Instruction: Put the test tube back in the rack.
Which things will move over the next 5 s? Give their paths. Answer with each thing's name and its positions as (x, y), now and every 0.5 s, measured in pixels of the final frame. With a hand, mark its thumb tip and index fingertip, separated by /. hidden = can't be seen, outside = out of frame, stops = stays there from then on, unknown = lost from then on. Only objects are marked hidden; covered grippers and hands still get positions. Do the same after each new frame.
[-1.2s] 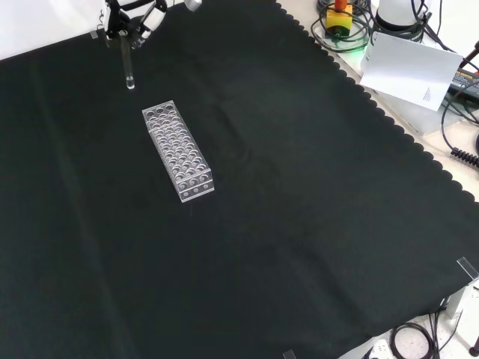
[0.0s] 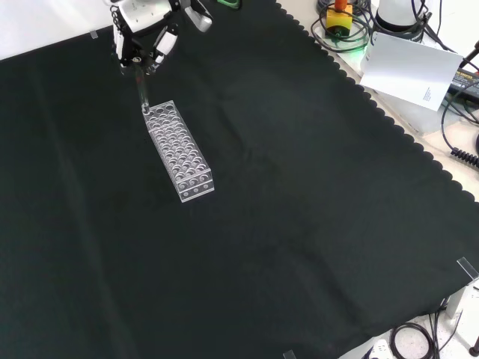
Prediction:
clear glass test tube: (141, 87) (147, 93) (153, 99) (156, 104) (157, 108) (155, 108) (153, 109) (153, 111) (154, 115) (157, 120) (159, 124)
white and black robot hand: (147, 72)/(134, 67) (153, 78)/(140, 73) (159, 84)/(145, 79) (161, 90)/(147, 85) (162, 94)/(148, 89) (159, 95)/(146, 90) (157, 95)/(144, 91) (157, 98)/(144, 93) (159, 101)/(145, 97) (161, 107)/(148, 103) (163, 111)/(150, 107)

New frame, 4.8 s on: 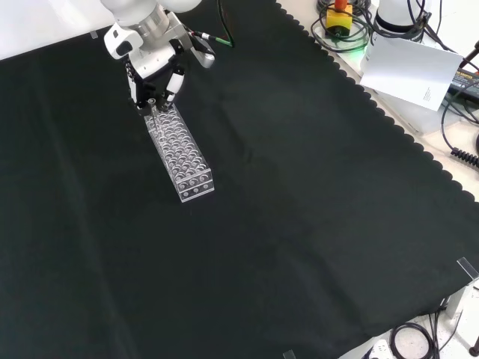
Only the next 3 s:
clear glass test tube: (158, 123) (159, 126) (162, 128) stops
white and black robot hand: (162, 110)/(149, 106) (164, 112)/(150, 108) (167, 116)/(153, 111) (169, 119)/(156, 114) (171, 116)/(153, 112) (170, 105)/(142, 101) (170, 93)/(131, 91)

